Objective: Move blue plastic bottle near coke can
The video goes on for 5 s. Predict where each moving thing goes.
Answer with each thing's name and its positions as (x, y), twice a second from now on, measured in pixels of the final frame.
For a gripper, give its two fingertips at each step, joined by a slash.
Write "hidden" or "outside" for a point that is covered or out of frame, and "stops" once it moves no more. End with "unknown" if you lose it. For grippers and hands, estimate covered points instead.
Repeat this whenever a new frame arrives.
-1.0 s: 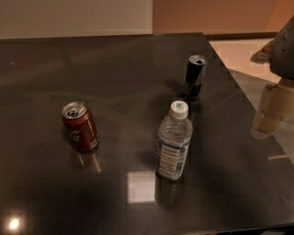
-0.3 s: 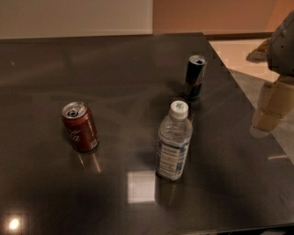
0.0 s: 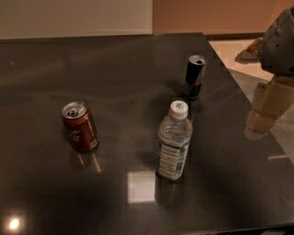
clear plastic bottle with blue label: (174, 142) (174, 142) (174, 142) (174, 142) (174, 142) (173, 141) (165, 132) (146, 120) (126, 112) (117, 117) (113, 121)
robot gripper: (236, 60)/(249, 137) (210, 67)/(229, 150) (184, 80)/(209, 166) (171, 92)/(194, 176) (162, 106)/(181, 177) (160, 116)/(174, 160) (152, 111)/(162, 145) (133, 98)/(141, 131) (115, 90)/(120, 123) (106, 95)/(110, 127) (100, 100)/(105, 131)

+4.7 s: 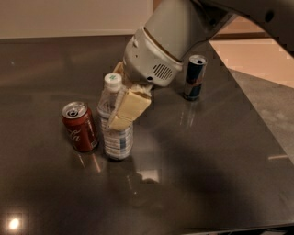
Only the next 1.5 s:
clear plastic bottle with blue label: (115, 118) (112, 123) (109, 125) (108, 125)
robot gripper: (103, 96)/(108, 128) (99, 101)/(104, 132) (96, 105)/(102, 135) (95, 96)/(106, 145)

